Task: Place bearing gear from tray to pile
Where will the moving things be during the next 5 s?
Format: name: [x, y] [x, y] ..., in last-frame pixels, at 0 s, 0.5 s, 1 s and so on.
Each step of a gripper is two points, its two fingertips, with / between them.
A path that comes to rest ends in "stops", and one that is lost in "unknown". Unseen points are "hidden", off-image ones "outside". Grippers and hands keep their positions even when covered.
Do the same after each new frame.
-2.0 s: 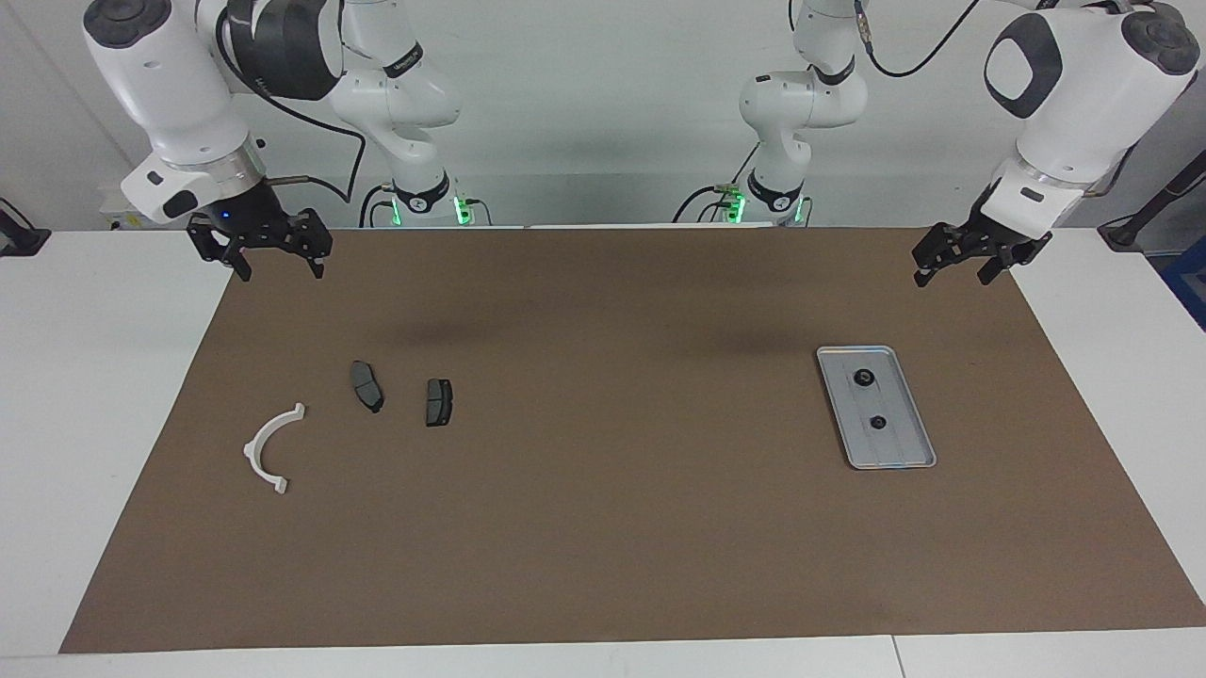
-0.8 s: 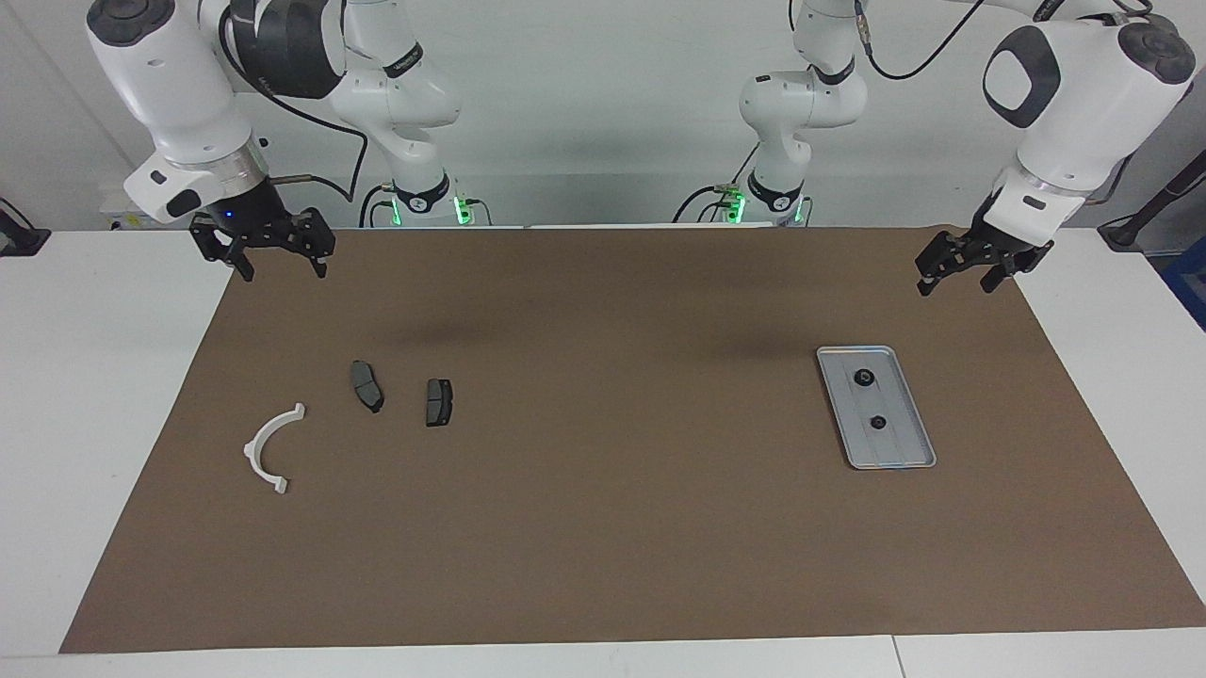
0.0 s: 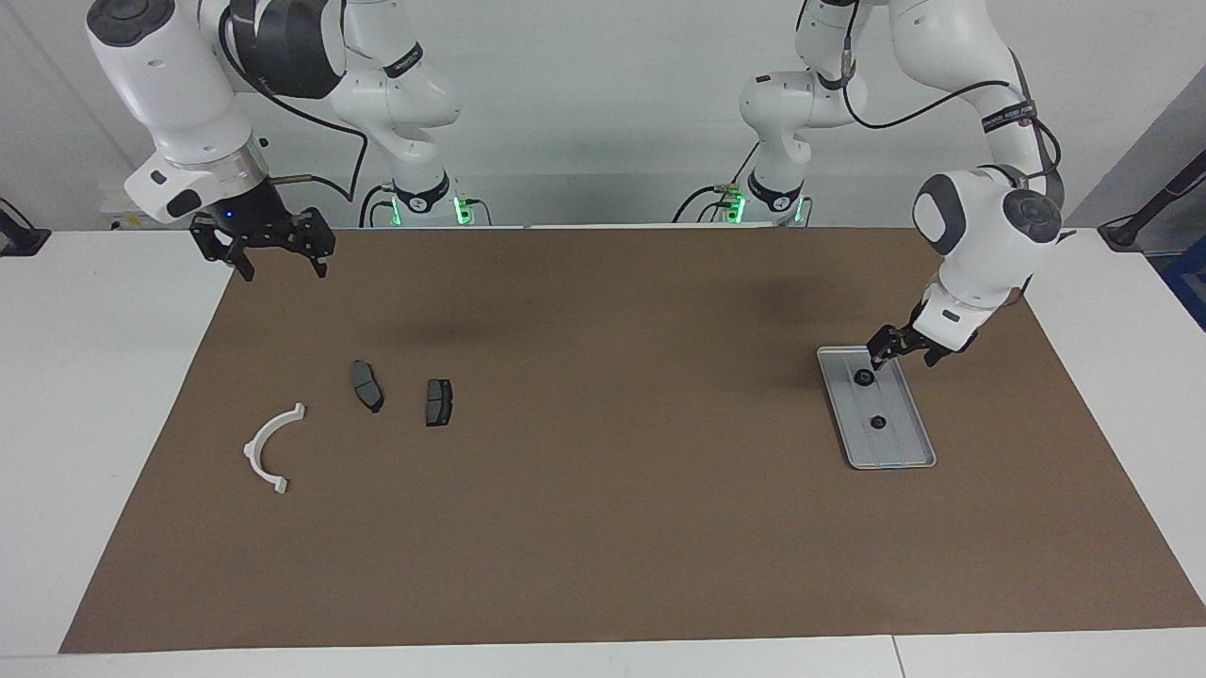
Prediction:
larger black bearing gear: [863, 377] [863, 377] [863, 377] [863, 377] [863, 377] [842, 378] [747, 385] [617, 402] [605, 411] stops
robot's left gripper: [879, 368]/[928, 363] [862, 382]/[897, 379] [860, 381]/[889, 379] [857, 382]/[886, 378] [861, 383]/[880, 380] [845, 390]/[861, 386] [720, 381]/[735, 373] [621, 413]/[636, 404] [605, 416]/[620, 406] stops

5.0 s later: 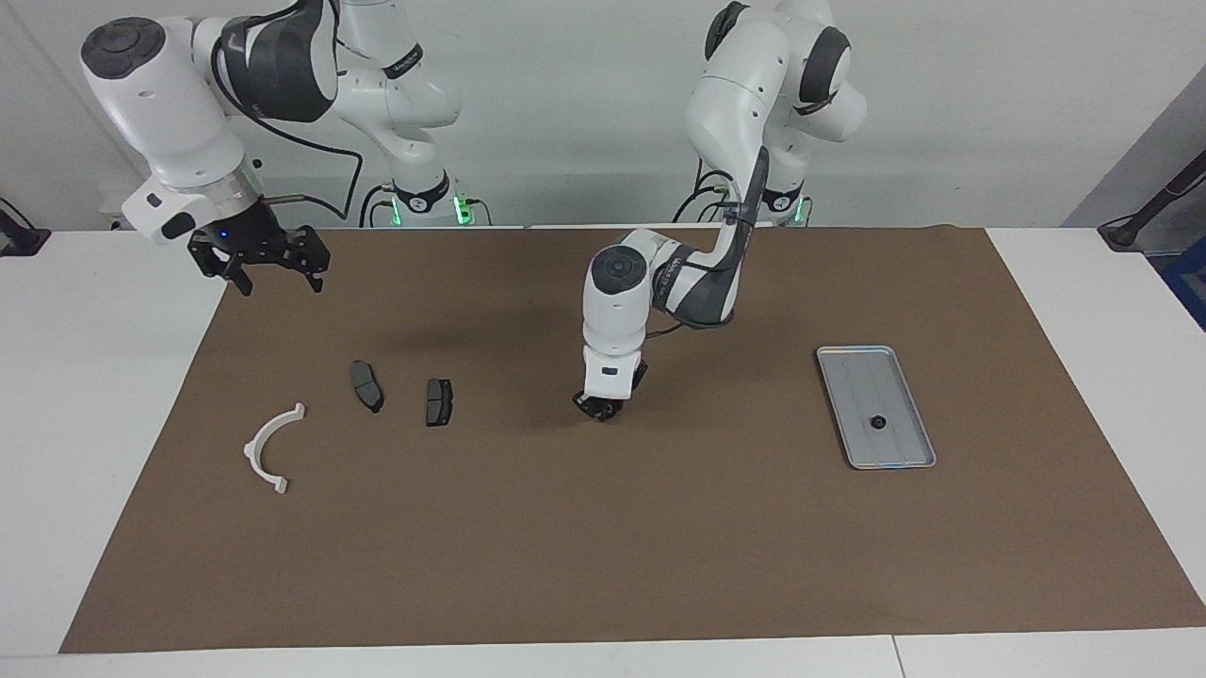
larger black bearing gear: [605, 411] [607, 409] [607, 409] [607, 409] [607, 409] [607, 409] [607, 409] [607, 409] [607, 409] [603, 409] [574, 413]
robot's left gripper: [599, 419]/[614, 409] [593, 425]/[623, 404] [662, 417]/[703, 388] [788, 404]/[833, 385] [858, 413]/[894, 405] [878, 417]/[909, 411] [877, 422]/[902, 417] [872, 429]/[897, 424] [870, 429]/[894, 424] [871, 428]/[883, 426] [870, 424]/[881, 421]
robot's right gripper: [251, 291]/[316, 288] [264, 307]/[329, 302] [274, 323]/[338, 319] [421, 352]/[483, 353] [554, 349]/[609, 352] [578, 384]/[630, 389] [576, 401]/[627, 406] [583, 398]/[633, 401] [578, 403]/[628, 407] [592, 407]/[614, 409] [573, 410]/[592, 411]

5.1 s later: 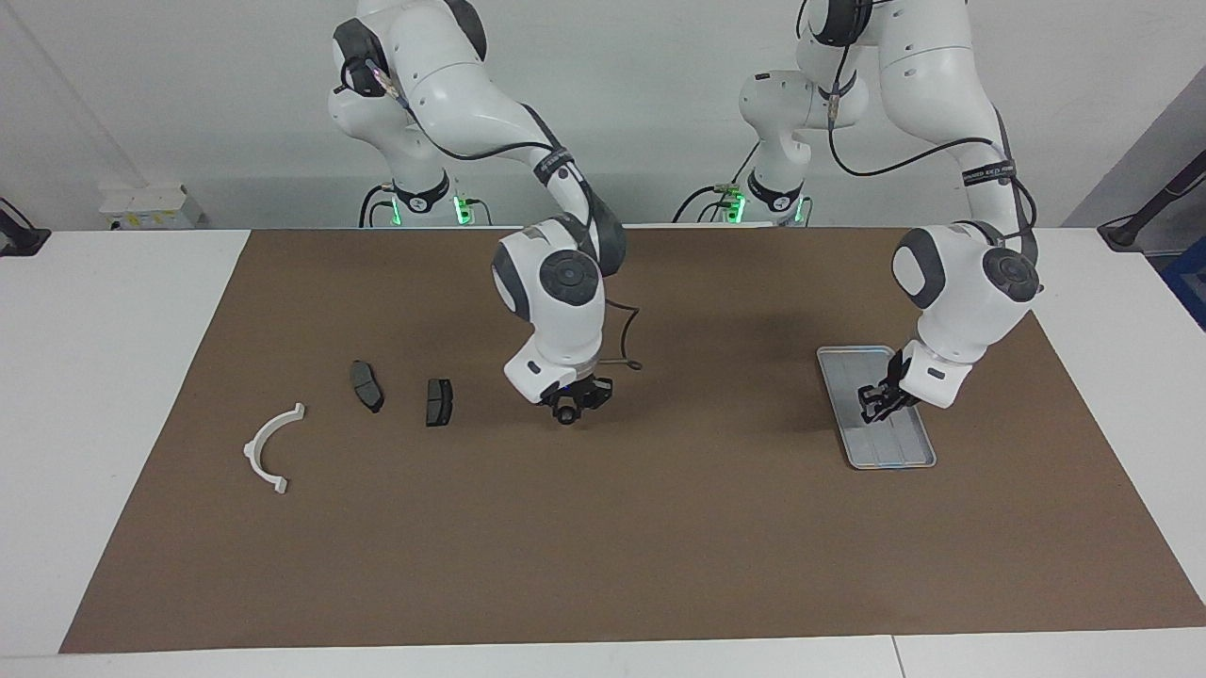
larger black bearing gear: [565, 414] [421, 429] [344, 445] [337, 449] [345, 446] stops
smaller black bearing gear: [869, 414] [772, 396] [667, 380] [610, 397] [602, 409] stops
robot's left gripper: [869, 421]/[880, 419] [764, 400]/[776, 396] [625, 388]/[636, 382] [599, 411]/[610, 405] [602, 414]/[612, 408] [598, 417]/[617, 406] [648, 425]/[688, 395] [794, 353]/[844, 330] [903, 315]/[958, 303] [914, 294]/[969, 284] [929, 296]/[983, 284]
robot's right gripper: [559, 413]/[578, 414] [395, 429]/[418, 427] [319, 449]/[340, 446] [333, 448]/[354, 444] [336, 445]/[358, 441] [321, 444]/[373, 436] [375, 428]/[431, 422] [527, 372]/[580, 373] [560, 376]/[612, 379] [580, 401]/[632, 403] [582, 406]/[633, 408]

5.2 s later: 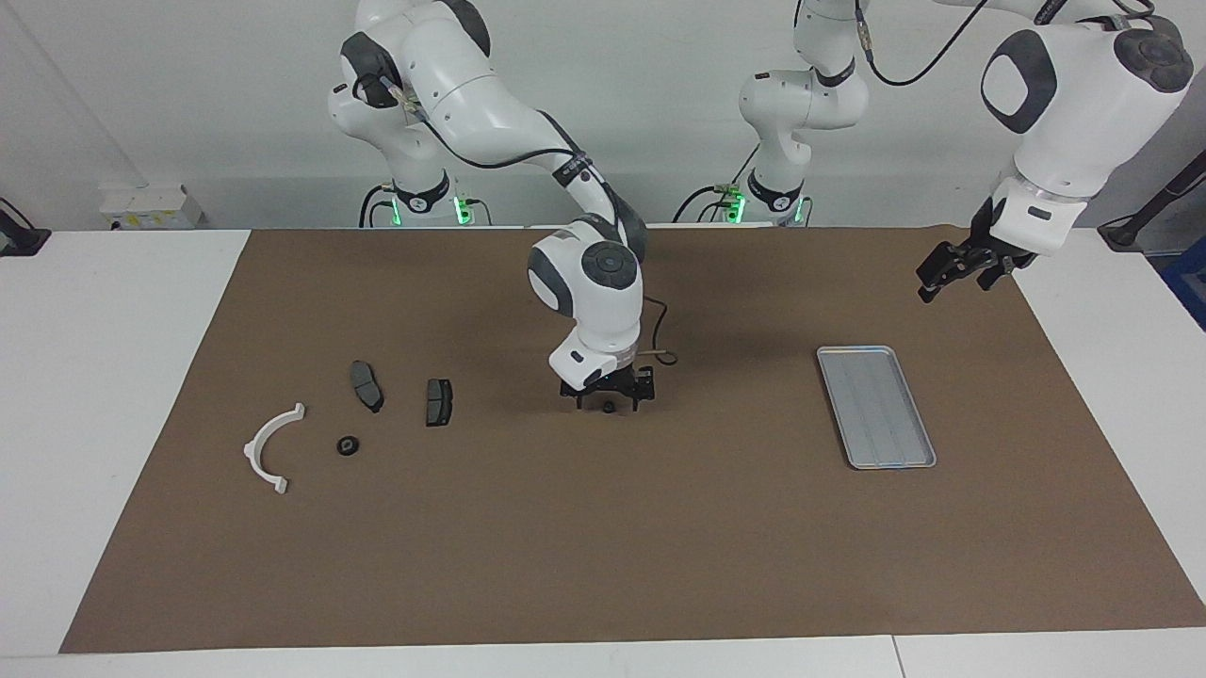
smaller black bearing gear: [609, 407] [609, 407] [601, 408] [529, 423] [419, 443] [401, 446] stops
robot's right gripper: [581, 407]/[631, 409] [584, 408]/[629, 410] [596, 411]/[609, 412] [533, 424]/[547, 424] [399, 448]/[414, 446] [396, 451]/[410, 449] [397, 448]/[411, 446] [378, 433]/[425, 427] [308, 345]/[378, 344] [251, 264]/[324, 265] [263, 266]/[330, 271]

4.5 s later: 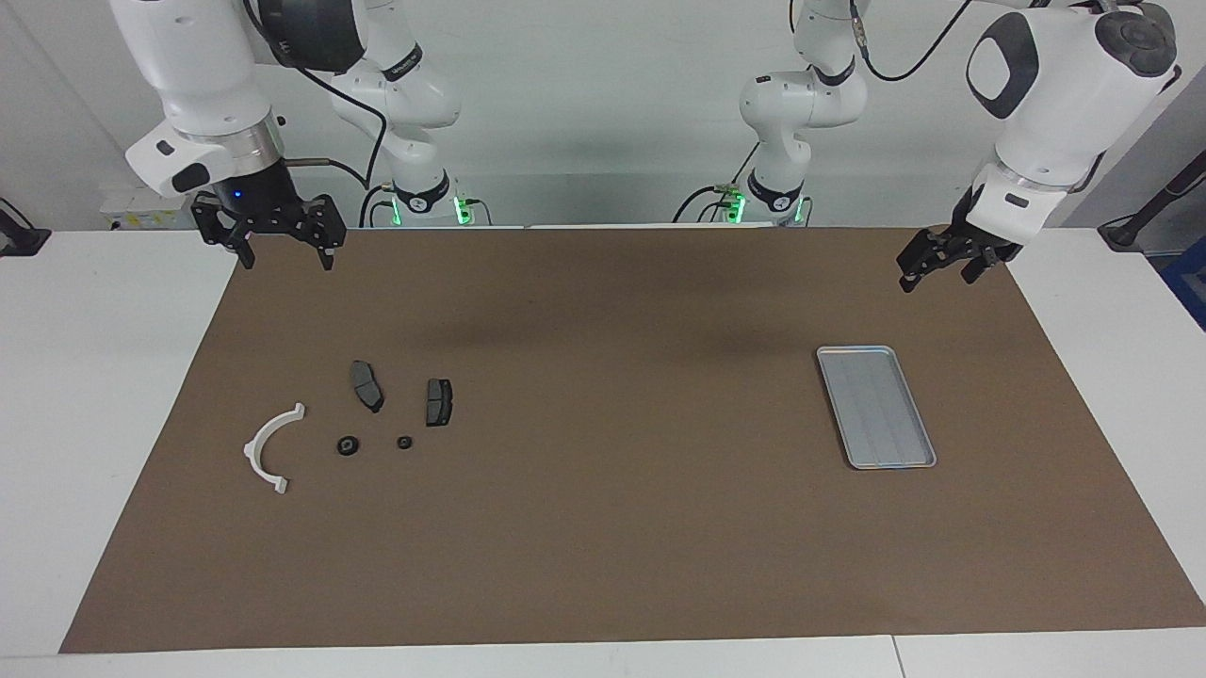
robot's right gripper: [253, 264]/[325, 265] [263, 266]/[330, 271] [267, 282]/[332, 288] [282, 282]/[345, 286] [281, 283]/[343, 286] [277, 286]/[338, 289] [293, 286]/[355, 287] [299, 286]/[361, 286] [300, 286]/[363, 286] [294, 286]/[356, 286] [292, 287]/[354, 287]

